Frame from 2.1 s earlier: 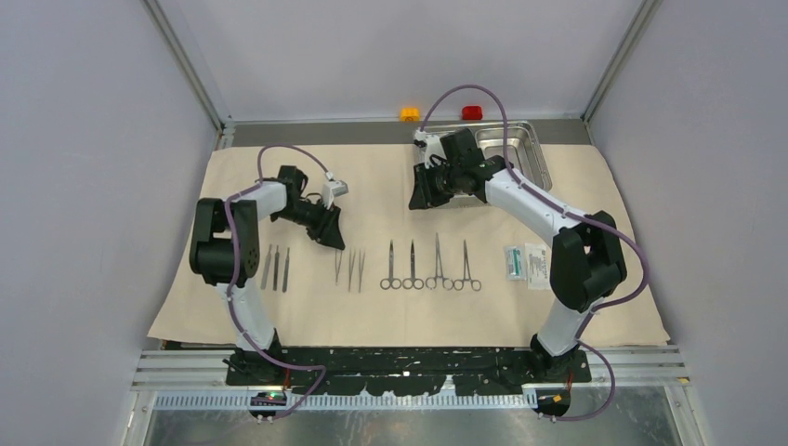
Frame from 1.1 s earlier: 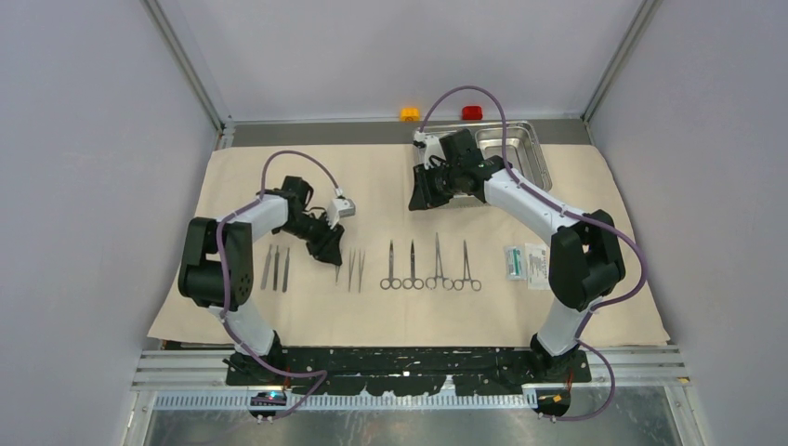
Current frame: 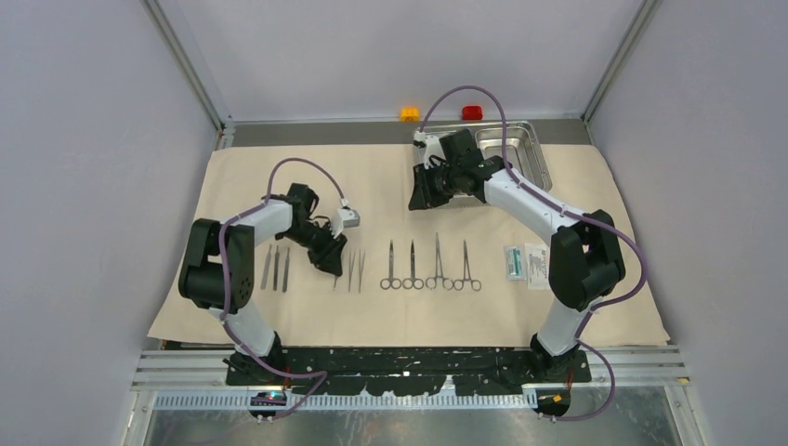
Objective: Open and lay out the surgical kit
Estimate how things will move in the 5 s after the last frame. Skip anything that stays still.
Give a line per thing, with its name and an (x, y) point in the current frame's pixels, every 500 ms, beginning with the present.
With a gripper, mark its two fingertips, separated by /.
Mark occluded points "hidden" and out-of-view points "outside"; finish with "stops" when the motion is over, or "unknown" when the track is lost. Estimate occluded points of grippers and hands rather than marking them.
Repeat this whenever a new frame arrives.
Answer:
long steel tweezers: hidden hidden (448, 191) (448, 191) (448, 191) (448, 191) (448, 191) (448, 184) (449, 178) (451, 161) (448, 151)
robot's left gripper: (340, 269)/(342, 273) (340, 269)/(343, 273) (341, 245)/(346, 250) (334, 203)/(347, 215) (335, 194)/(348, 207) (335, 197)/(348, 210) (335, 199)/(348, 212) (335, 199)/(349, 212) (336, 197)/(349, 209) (339, 186)/(356, 198) (349, 168)/(368, 173)
robot's right gripper: (410, 208)/(414, 206) (410, 208)/(414, 206) (435, 173)/(446, 171) (448, 155)/(461, 153) (449, 162)/(467, 154) (448, 187)/(461, 178) (443, 196)/(454, 186) (445, 183)/(448, 180) (442, 170)/(442, 170) (442, 165)/(442, 165) (439, 146)/(439, 146)

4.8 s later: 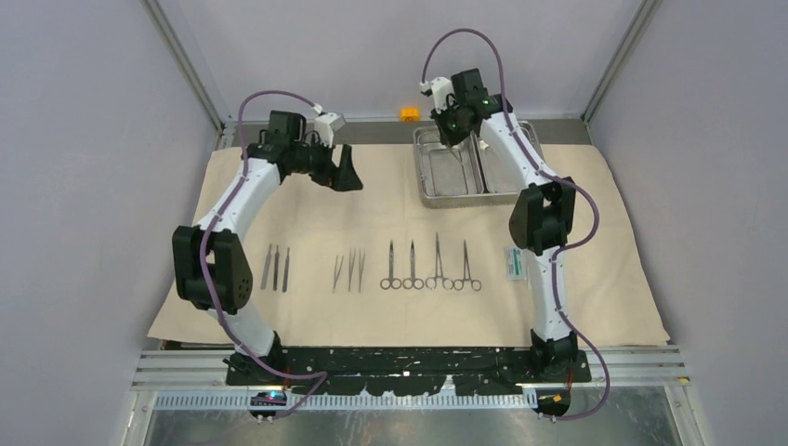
long steel tweezers: (452, 149) (426, 176) (404, 208) (400, 221) (400, 222) (399, 224) (398, 225) (397, 225) (392, 231) (387, 236) (387, 237)
robot's left gripper: (342, 177)/(362, 185) (358, 168)/(371, 172) (365, 188)/(371, 201) (375, 200)/(378, 210) (379, 205)/(380, 209) (379, 207)/(379, 208) (378, 210)/(378, 210) (374, 211)/(374, 212) (367, 212)/(368, 224) (369, 216)/(370, 237) (377, 230)/(377, 235)
robot's right gripper: (442, 142)/(442, 142) (418, 170)/(418, 170) (393, 205)/(393, 205) (386, 212)/(386, 212) (386, 214)/(386, 214) (386, 216)/(386, 216) (389, 225)/(392, 216) (396, 234)/(399, 225) (401, 234)/(401, 234) (395, 242)/(395, 242) (394, 243)/(394, 243)

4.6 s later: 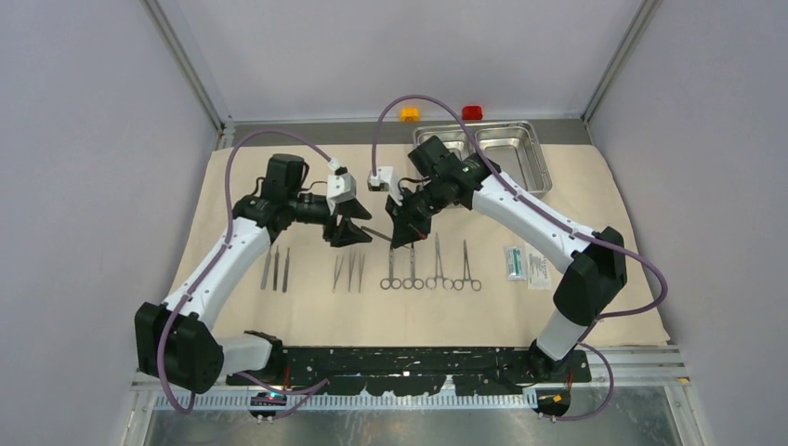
robot's left gripper: (372, 219)/(373, 238) (377, 233)/(377, 234) (377, 237)/(377, 238) (374, 237)/(374, 238) (371, 236)/(371, 237) (371, 238)/(371, 239) (374, 232)/(374, 233) (374, 231)/(374, 231) (372, 229)/(373, 240) (383, 233)/(382, 247) (386, 241)/(385, 249)
robot's right gripper: (395, 243)/(395, 243) (394, 242)/(394, 242) (397, 242)/(397, 242) (398, 237)/(399, 235) (401, 239)/(404, 229) (401, 238)/(405, 224) (398, 238)/(402, 224) (398, 233)/(400, 226) (401, 233)/(401, 233) (395, 244)/(395, 244) (396, 244)/(396, 244)

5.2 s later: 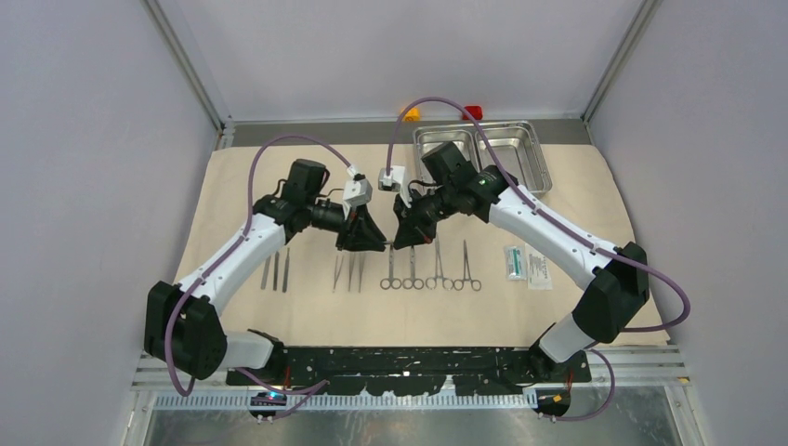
long steel tweezers: (400, 243) (400, 243) (373, 248) (346, 252) (319, 257) (321, 253) (321, 253) (321, 258) (320, 262) stops
robot's left gripper: (386, 242)/(386, 248) (386, 244)/(386, 245) (349, 251)/(349, 252) (317, 253)/(318, 253) (316, 257)/(317, 257) (319, 251)/(319, 251) (321, 253)/(322, 253) (321, 260)/(321, 259) (320, 261)/(321, 260) (318, 265)/(320, 264) (317, 267)/(320, 266)
robot's right gripper: (395, 245)/(395, 245) (395, 246)/(396, 244) (404, 242)/(410, 227) (409, 241)/(416, 226) (408, 239)/(415, 224) (410, 244)/(417, 230) stops

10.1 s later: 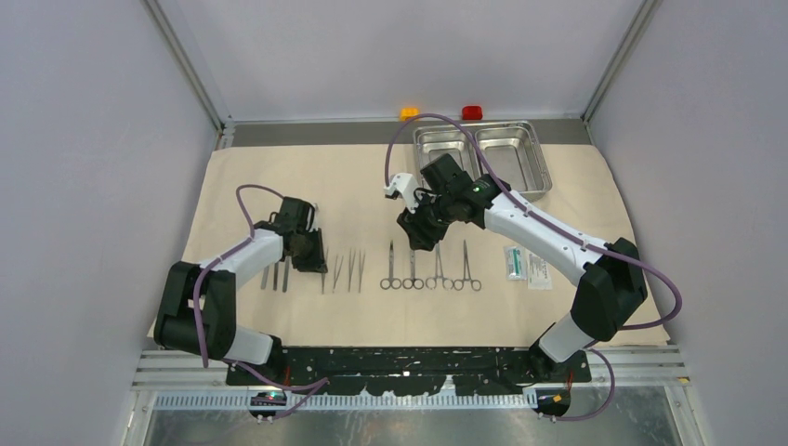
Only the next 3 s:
robot's left gripper: (321, 270)/(325, 269) (316, 268)/(330, 266) (304, 228)/(337, 229) (289, 197)/(324, 208) (273, 179)/(313, 194) stops
robot's right gripper: (412, 247)/(418, 233) (414, 245)/(421, 231) (442, 216)/(463, 200) (489, 193)/(523, 186) (505, 196)/(543, 189) stops

